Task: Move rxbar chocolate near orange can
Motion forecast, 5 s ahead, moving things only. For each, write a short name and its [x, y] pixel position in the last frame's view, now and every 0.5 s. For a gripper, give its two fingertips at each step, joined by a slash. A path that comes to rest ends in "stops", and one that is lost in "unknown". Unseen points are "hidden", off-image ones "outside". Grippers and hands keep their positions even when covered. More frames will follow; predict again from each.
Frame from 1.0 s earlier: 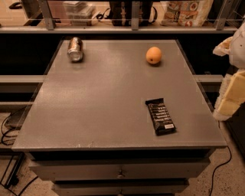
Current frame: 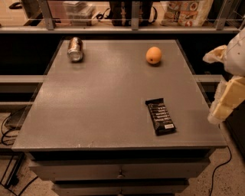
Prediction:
black chocolate rxbar: [160, 116] [160, 116] [160, 116] [160, 116] [160, 116] [160, 118] [160, 121] [159, 113] [156, 89] [150, 69] [142, 65]
white gripper with yellow fingers: [204, 59]/[211, 120] [187, 67]/[193, 126] [171, 75]/[175, 132] [162, 83]/[168, 135] [157, 94]/[164, 139] [156, 100]/[164, 137] [156, 107]/[162, 132] [156, 99]/[161, 124] [154, 76]/[157, 100] [149, 58]/[149, 80] [142, 54]/[140, 75]

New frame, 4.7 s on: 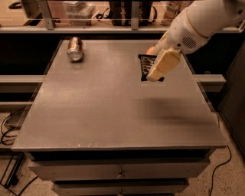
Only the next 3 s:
black chocolate rxbar: [151, 68] [137, 63] [115, 57] [96, 53] [88, 53] [88, 51] [90, 50]
white gripper with yellow fingers: [150, 56]/[150, 78] [137, 53]/[135, 74] [117, 49]/[113, 66] [98, 46]/[93, 60] [90, 48]/[85, 60] [90, 47]/[85, 57] [91, 45]/[86, 54]

